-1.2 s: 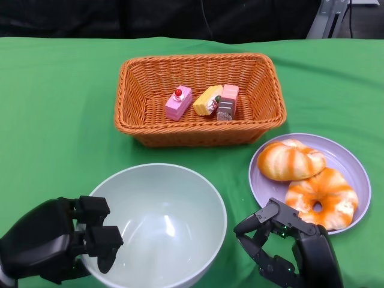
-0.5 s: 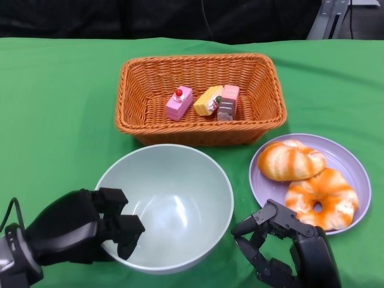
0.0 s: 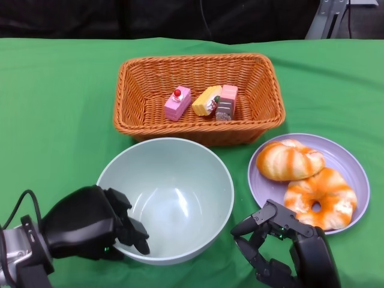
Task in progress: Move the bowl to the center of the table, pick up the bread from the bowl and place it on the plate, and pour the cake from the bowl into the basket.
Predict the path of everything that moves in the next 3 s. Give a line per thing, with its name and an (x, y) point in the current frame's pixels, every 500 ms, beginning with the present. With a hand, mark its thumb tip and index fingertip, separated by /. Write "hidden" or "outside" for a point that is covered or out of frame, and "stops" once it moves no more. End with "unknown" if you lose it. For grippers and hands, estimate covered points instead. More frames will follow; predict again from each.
left robot hand: (136, 253)/(146, 252) (134, 263)/(155, 215) (133, 273)/(164, 178) (142, 182)/(154, 145) (151, 178)/(153, 173) (164, 191)/(171, 196) (169, 194)/(175, 199)
right robot hand: (236, 238)/(232, 232) (236, 239)/(232, 233) (235, 239)/(232, 233) (243, 237)/(239, 231) (258, 218)/(254, 210) stops

